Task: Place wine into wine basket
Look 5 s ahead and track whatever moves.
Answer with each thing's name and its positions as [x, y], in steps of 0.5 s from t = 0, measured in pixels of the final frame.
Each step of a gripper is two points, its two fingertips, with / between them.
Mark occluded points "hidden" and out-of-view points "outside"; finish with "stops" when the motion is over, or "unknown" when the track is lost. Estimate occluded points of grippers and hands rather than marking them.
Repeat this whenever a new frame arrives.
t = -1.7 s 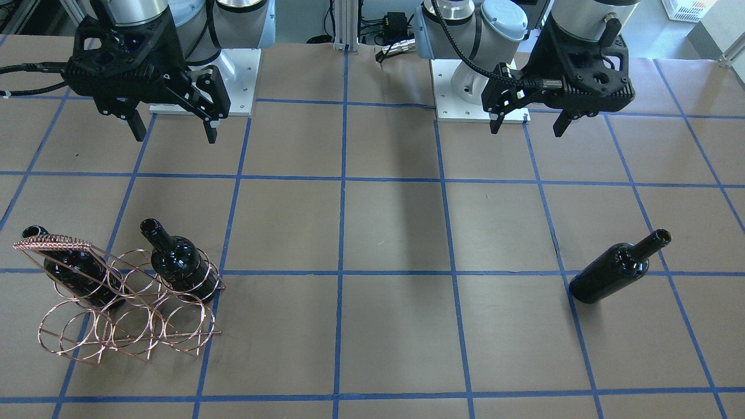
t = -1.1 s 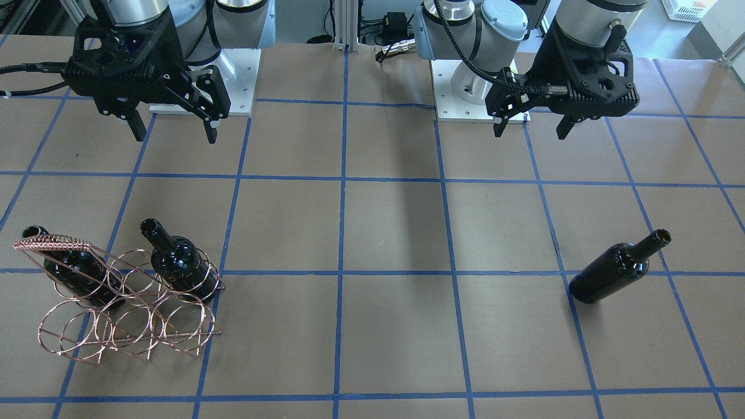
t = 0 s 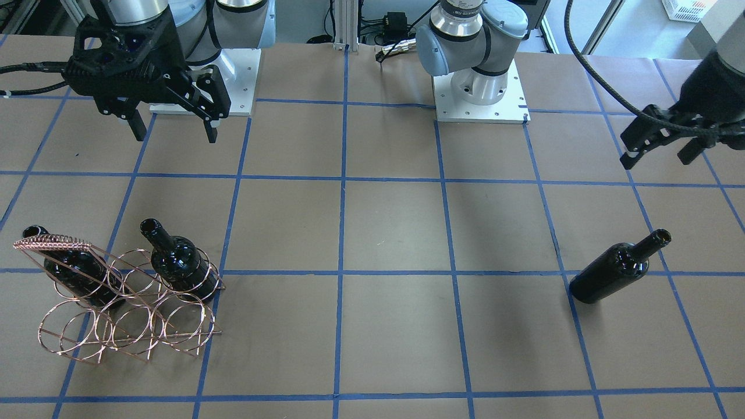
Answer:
dark wine bottle: [616, 269] [616, 269] [616, 269] [616, 269] [616, 269] [616, 269] [616, 269] [618, 269] [621, 270] [589, 266] [533, 260]
robot's left gripper: [674, 160]/[621, 165] [700, 198]/[649, 202] [693, 234]/[643, 235] [679, 248]/[631, 248] [673, 247]/[627, 248] [666, 251]/[626, 251] [658, 252]/[625, 252] [652, 250]/[631, 250] [654, 249]/[637, 249] [630, 243]/[612, 244] [563, 229]/[543, 230]

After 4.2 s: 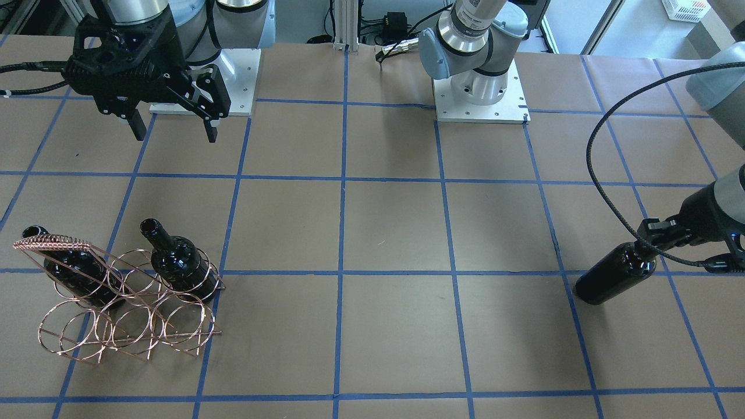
dark wine bottle: [622, 270] [566, 264] [513, 253] [467, 233] [422, 212] [384, 195] [376, 186] [368, 179] [366, 176] stops
robot's left gripper: [650, 248]/[632, 248] [603, 238]/[584, 239] [526, 221]/[507, 222] [450, 199]/[431, 199] [418, 180]/[401, 179] [399, 168]/[382, 167] [385, 159]/[369, 158] [379, 155]/[363, 154] stops

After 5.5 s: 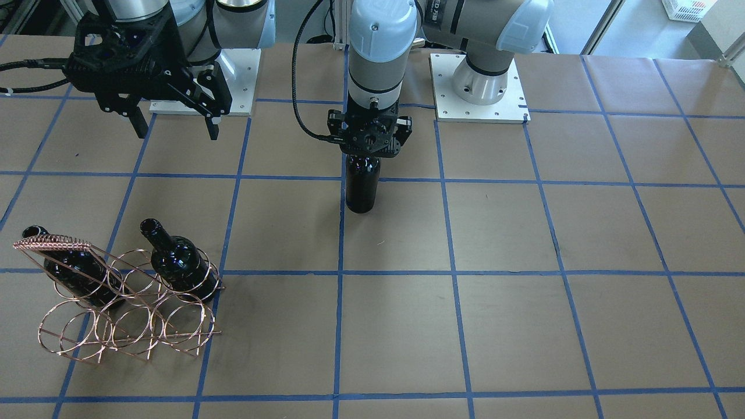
dark wine bottle: [363, 173] [363, 173] [363, 173] [363, 173] [363, 173] [363, 173] [363, 173] [357, 173] [350, 173] [343, 173] [260, 175]
robot's left gripper: [381, 152]/[351, 149] [389, 143]/[340, 138] [461, 157]/[406, 155] [567, 175]/[509, 174] [618, 170]/[559, 175] [607, 162]/[549, 166] [603, 160]/[545, 163] [599, 158]/[542, 161] [591, 156]/[534, 159] [580, 152]/[522, 153] [558, 145]/[499, 143]
robot's right gripper: [211, 138]/[144, 136] [209, 138]/[142, 135] [212, 138]/[146, 135] [262, 144]/[202, 138] [367, 163]/[315, 154] [378, 155]/[329, 148] [379, 147]/[332, 142] [378, 147]/[336, 143] [366, 148]/[350, 147] [335, 141]/[317, 140] [203, 113]/[182, 113]

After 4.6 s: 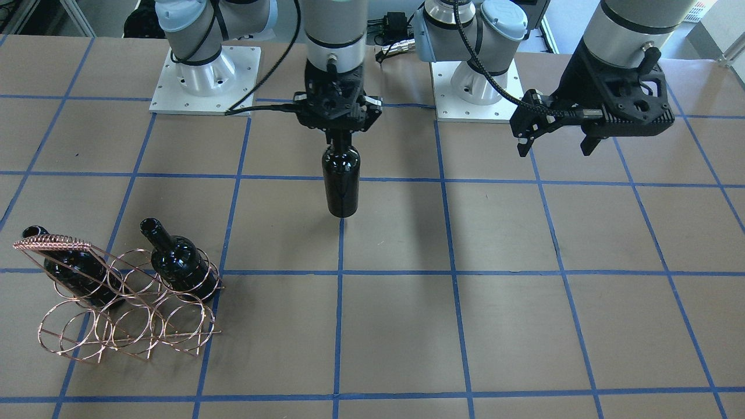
dark wine bottle: [341, 173] [232, 175] [122, 177] [97, 202] [99, 234] [105, 253] [115, 257] [124, 262] stops
robot's left gripper: [577, 150]/[519, 150] [552, 144]/[493, 142] [540, 141]/[482, 139] [537, 141]/[480, 139] [538, 141]/[481, 139] [539, 141]/[482, 139] [539, 141]/[482, 139] [539, 140]/[482, 139] [541, 140]/[484, 139] [542, 142]/[485, 141] [528, 139]/[471, 135]
robot's right gripper: [307, 133]/[288, 132] [164, 110]/[142, 109] [65, 121]/[40, 119] [48, 166]/[23, 164] [49, 212]/[24, 210] [68, 214]/[44, 213] [74, 218]/[50, 217] [88, 241]/[66, 240] [90, 249]/[68, 248] [94, 228]/[36, 227] [82, 155]/[5, 151]

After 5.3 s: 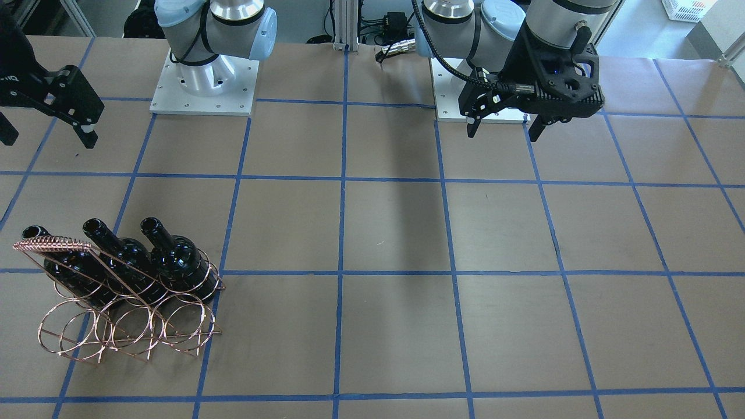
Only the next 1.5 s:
robot's right gripper: [85, 141]/[9, 136] [156, 143]/[82, 145] [199, 140]/[131, 143] [192, 135]/[126, 129]

